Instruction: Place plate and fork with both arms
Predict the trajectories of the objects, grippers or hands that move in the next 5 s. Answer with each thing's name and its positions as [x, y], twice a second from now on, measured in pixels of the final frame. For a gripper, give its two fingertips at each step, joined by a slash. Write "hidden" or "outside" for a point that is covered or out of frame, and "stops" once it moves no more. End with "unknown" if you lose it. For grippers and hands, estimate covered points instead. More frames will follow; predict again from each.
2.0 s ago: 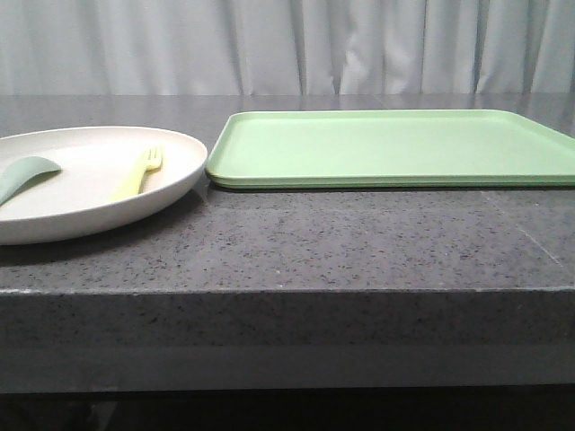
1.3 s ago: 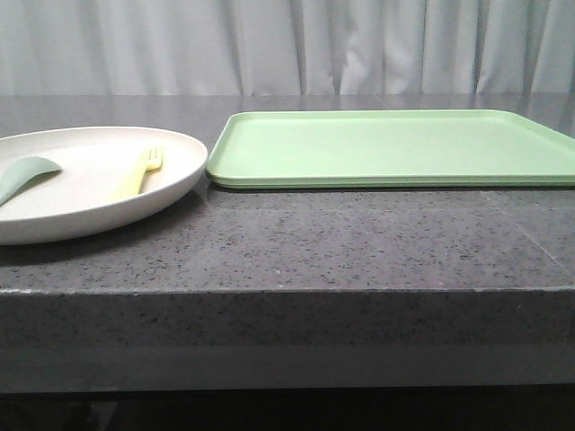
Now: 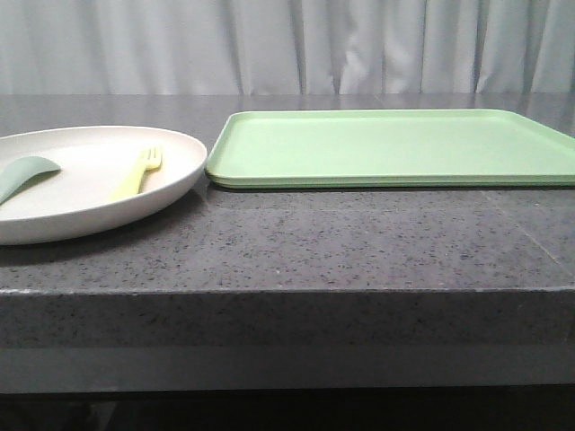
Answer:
cream round plate: [84, 183] [84, 183] [84, 183] [84, 183] [84, 183] [84, 183] [84, 182] [87, 160] [123, 121] [284, 108] [413, 100]
yellow plastic fork: [137, 174] [137, 174] [137, 174] [137, 174] [137, 174] [136, 174] [136, 174] [138, 156] [174, 125] [334, 112] [460, 105]
grey-green spoon: [20, 178] [20, 178] [20, 178] [20, 178] [20, 178] [21, 177] [23, 174] [25, 150] [59, 111] [223, 103] [356, 99]
robot's left gripper: outside outside outside outside outside outside outside outside outside [141, 56]/[144, 55] [304, 95]/[306, 94]

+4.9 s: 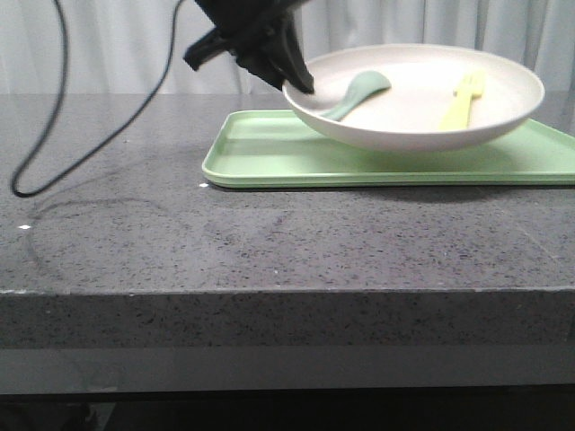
cream round plate: [413, 97] [412, 113] [410, 129] stops
yellow plastic fork: [462, 102] [455, 117] [451, 130] [450, 133] [450, 133] [450, 133] [450, 133] [450, 133] [450, 133] [442, 134] [460, 131]
grey-green spoon: [355, 96] [360, 112] [362, 126] stops
robot's left gripper: [297, 85]/[299, 83] [306, 112]/[308, 111] [292, 119]/[318, 105] [282, 51]/[287, 48] [166, 7]/[166, 7] outside outside outside stops
robot's right gripper: outside outside outside outside outside outside outside outside/[528, 10] [417, 121]/[474, 127] [423, 134]/[476, 137] [447, 110]/[456, 111]

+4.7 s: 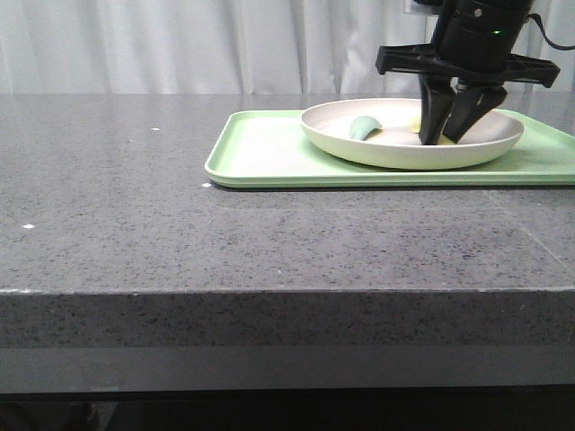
yellow plastic fork: [434, 135] [483, 128] [532, 122] [545, 144] stops
robot's right gripper: [438, 134]/[458, 136] [468, 60]/[477, 62] [557, 110]/[566, 111] [547, 120]/[571, 121] outside outside outside stops

